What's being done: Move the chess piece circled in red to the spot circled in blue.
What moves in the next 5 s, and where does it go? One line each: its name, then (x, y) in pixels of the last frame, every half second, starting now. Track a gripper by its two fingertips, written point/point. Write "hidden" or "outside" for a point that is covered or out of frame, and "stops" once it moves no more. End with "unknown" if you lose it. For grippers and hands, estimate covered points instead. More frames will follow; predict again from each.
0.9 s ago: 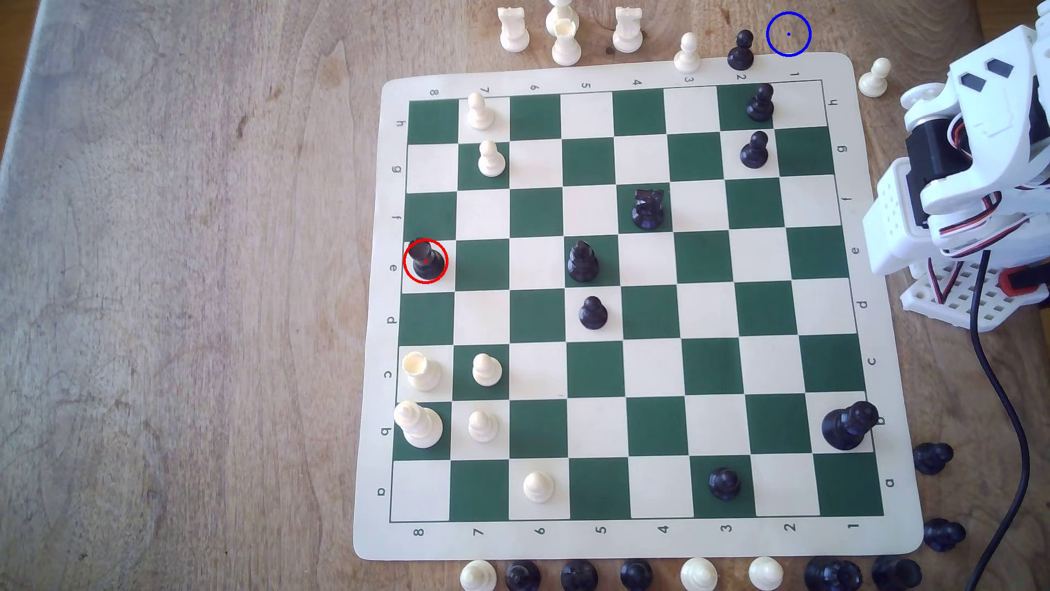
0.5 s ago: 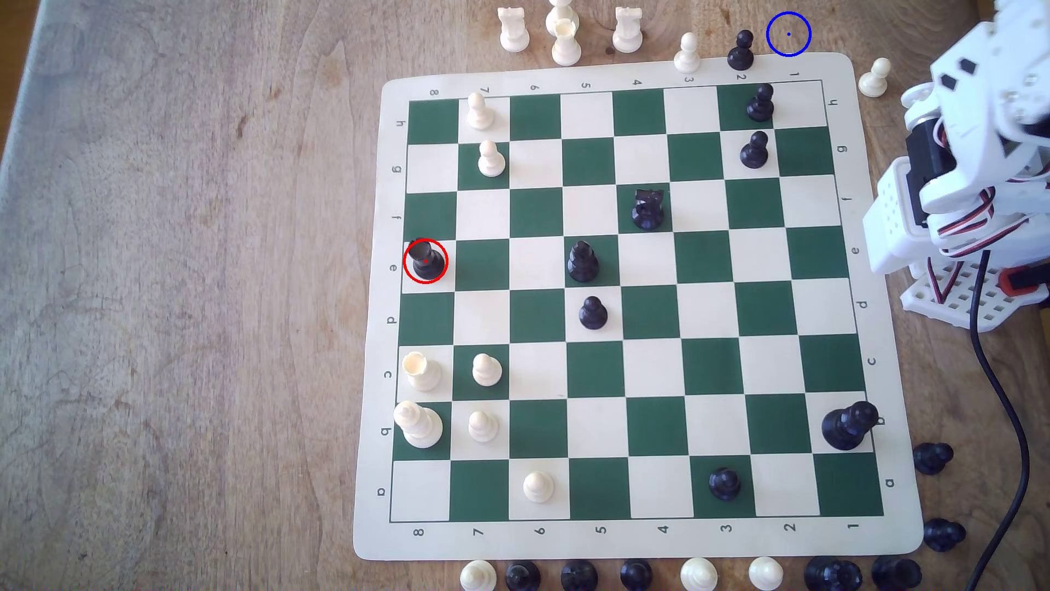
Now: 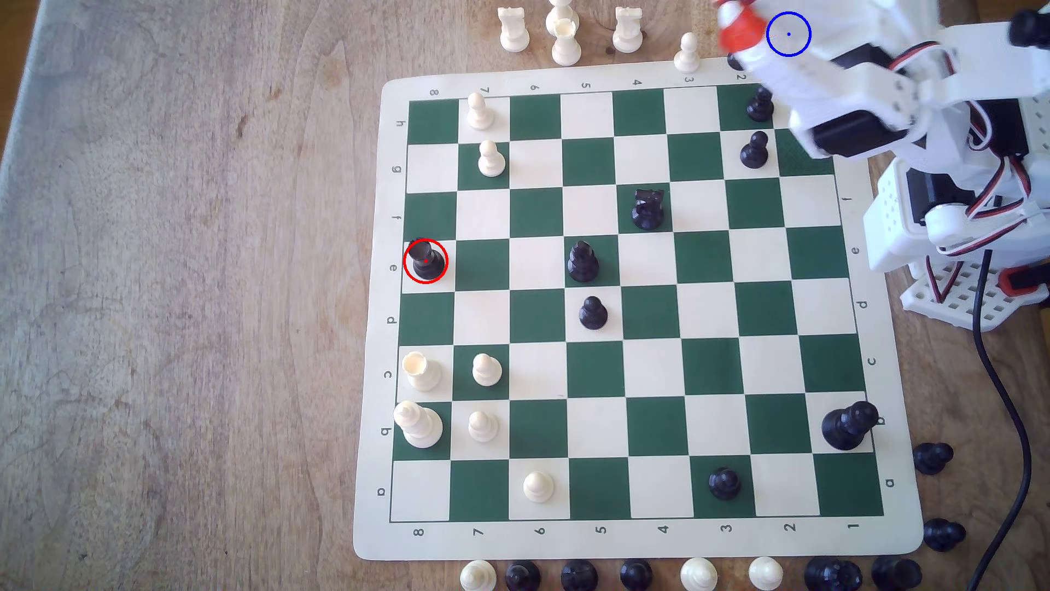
gripper: (694, 40)/(694, 40) (608, 127)/(608, 126) (563, 195)/(562, 188) (513, 219)/(511, 200) (459, 240)/(460, 216) (435, 264)/(436, 235) (414, 256)/(417, 227) (410, 261)/(413, 233) (406, 265)/(408, 237) (407, 266)/(410, 242) (413, 274)/(415, 251)

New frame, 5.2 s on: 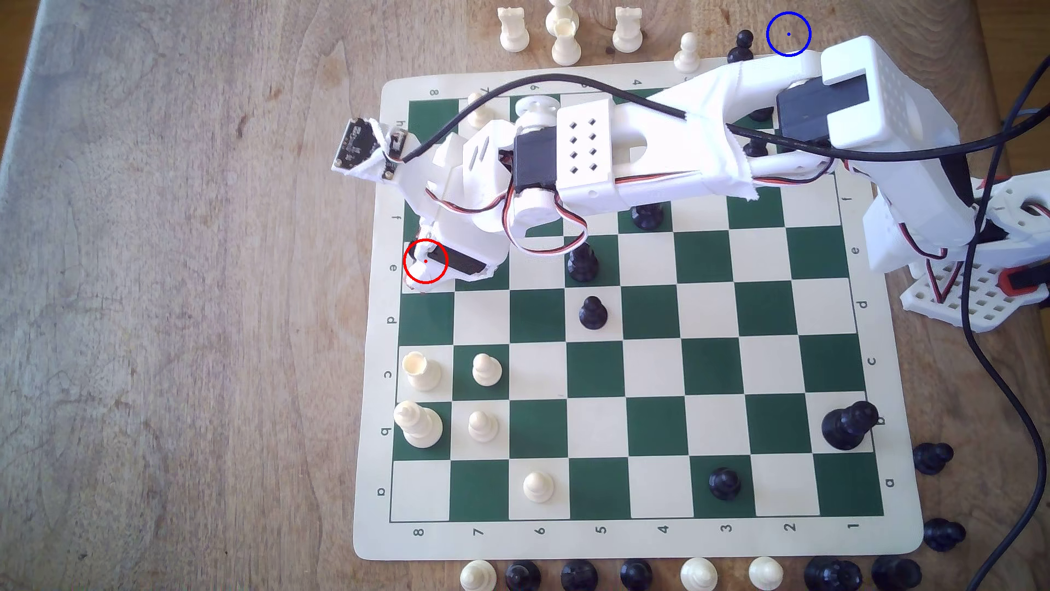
black rook: hidden hidden (441, 181) (477, 72) hidden hidden (793, 20) (791, 34) stops
gripper: (414, 274)/(416, 250) (414, 273)/(415, 264) (427, 241)/(428, 231) outside outside outside (783, 4)/outside (772, 14)/(780, 9) (778, 16)/(785, 10) (779, 30)/(786, 25) (778, 30)/(796, 15)

